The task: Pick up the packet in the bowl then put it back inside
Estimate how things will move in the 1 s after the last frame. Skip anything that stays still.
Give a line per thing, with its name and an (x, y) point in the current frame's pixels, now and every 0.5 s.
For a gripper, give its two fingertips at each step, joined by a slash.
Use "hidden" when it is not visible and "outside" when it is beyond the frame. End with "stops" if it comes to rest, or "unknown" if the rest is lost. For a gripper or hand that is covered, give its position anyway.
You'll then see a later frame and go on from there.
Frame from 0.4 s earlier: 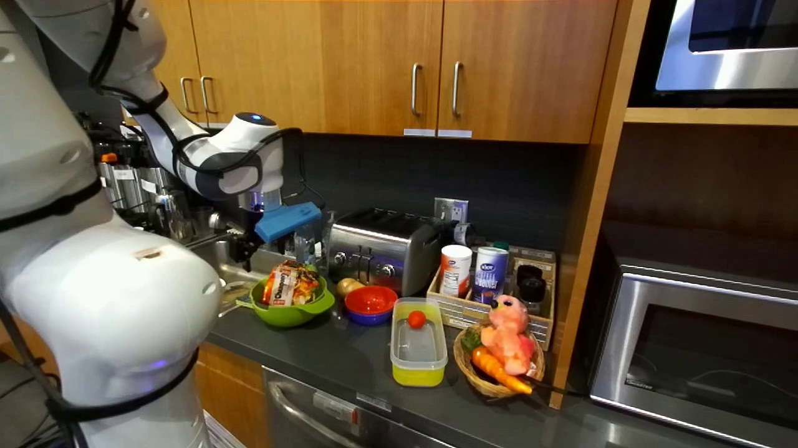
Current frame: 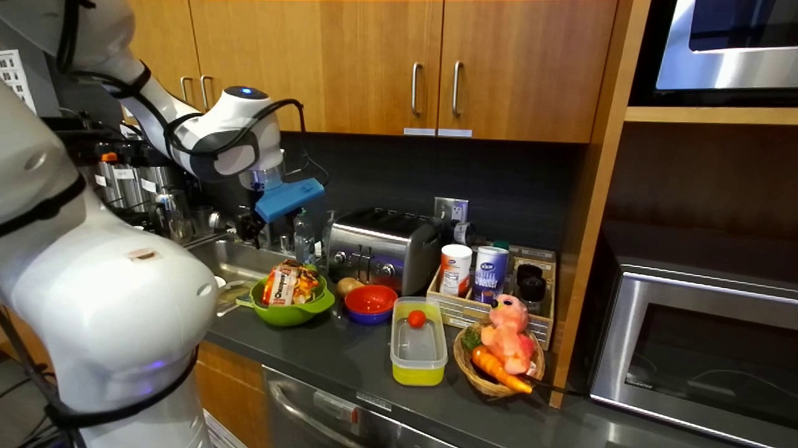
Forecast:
gripper: (290, 230)/(259, 247) (309, 231)/(275, 246) (307, 244)/(266, 255)

